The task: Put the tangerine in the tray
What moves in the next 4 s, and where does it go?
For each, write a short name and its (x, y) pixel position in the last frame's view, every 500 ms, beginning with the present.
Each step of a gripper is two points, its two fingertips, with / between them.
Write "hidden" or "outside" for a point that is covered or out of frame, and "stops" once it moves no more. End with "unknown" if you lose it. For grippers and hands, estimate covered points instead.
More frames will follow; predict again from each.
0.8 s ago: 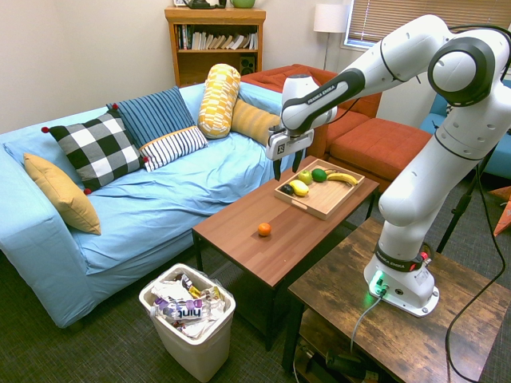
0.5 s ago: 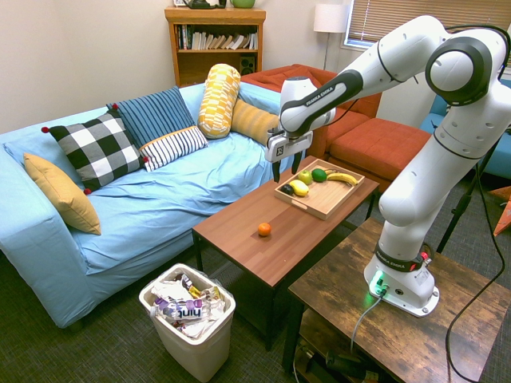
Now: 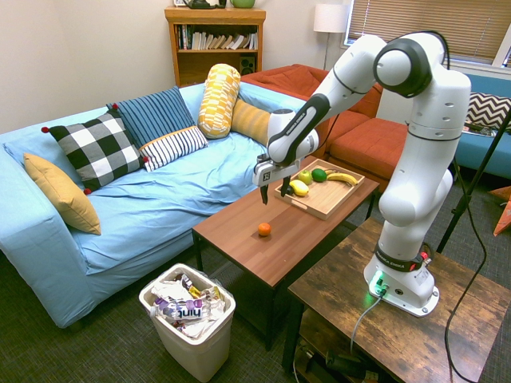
orange tangerine: (264, 230) (264, 230) (264, 230) (264, 230) (265, 219) (278, 189) (309, 167) (324, 175) (326, 187)
robot gripper: (265, 204)/(283, 196) (256, 221)/(273, 213) (254, 235)/(271, 226) (257, 236)/(271, 229) (260, 226)/(271, 219) (273, 195)/(283, 189) (304, 171)/(315, 167) (320, 179)/(330, 175) (321, 191)/(331, 187)

